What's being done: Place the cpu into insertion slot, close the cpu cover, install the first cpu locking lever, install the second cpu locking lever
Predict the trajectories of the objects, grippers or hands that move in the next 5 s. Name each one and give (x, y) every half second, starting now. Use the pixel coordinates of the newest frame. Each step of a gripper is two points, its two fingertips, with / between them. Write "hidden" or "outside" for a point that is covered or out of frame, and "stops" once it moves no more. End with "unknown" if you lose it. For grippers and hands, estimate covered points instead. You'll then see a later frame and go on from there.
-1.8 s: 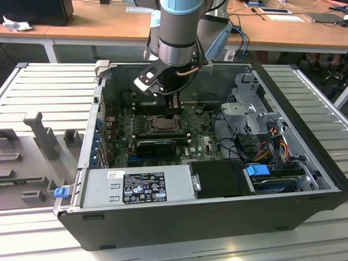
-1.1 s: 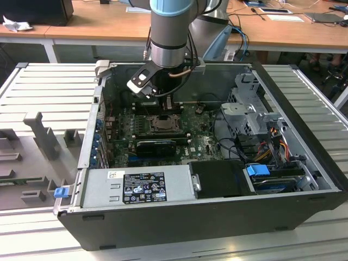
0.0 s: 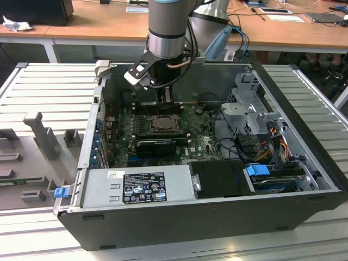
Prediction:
gripper: (162, 114)/(162, 113) (163, 107)/(163, 107) stops

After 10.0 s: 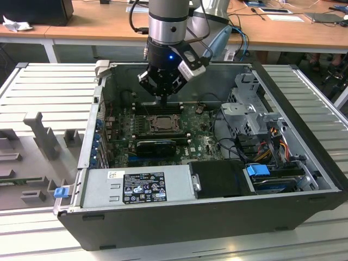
gripper: (163, 107)/(163, 107) (163, 107)/(163, 107) (164, 106)/(164, 106) (164, 106)/(164, 106) (164, 107)/(164, 107) (164, 107)/(163, 107) (159, 107)/(158, 107) (148, 108)/(148, 108) (140, 108)/(140, 108) (137, 107)/(137, 107) (136, 105)/(136, 105)

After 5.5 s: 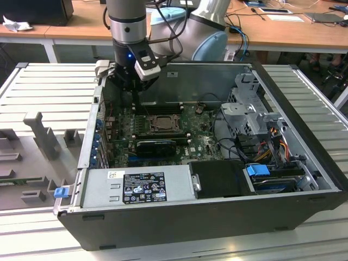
thin metal CPU locking lever: (145, 107) (148, 107) (153, 108) (160, 110) (161, 110) stops
gripper: (136, 102)/(136, 102) (142, 102)/(141, 102) (151, 102)/(150, 102) (156, 101)/(156, 101) (157, 103)/(157, 103) (159, 105)/(159, 105) (161, 107)/(161, 107) (163, 107)/(163, 107) (164, 108)/(164, 108) (166, 109)/(166, 109) (167, 110)/(167, 110)

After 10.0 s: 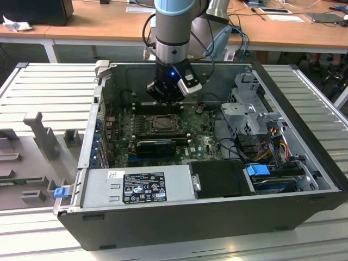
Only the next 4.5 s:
gripper: (169, 112)/(169, 112) (169, 113)/(169, 113) (169, 114)/(169, 114) (169, 115)/(169, 115) (169, 115)/(169, 115) (170, 115)/(169, 115) (170, 114)/(170, 114) (170, 114)/(170, 114) (171, 116)/(170, 116) (171, 120)/(171, 120)

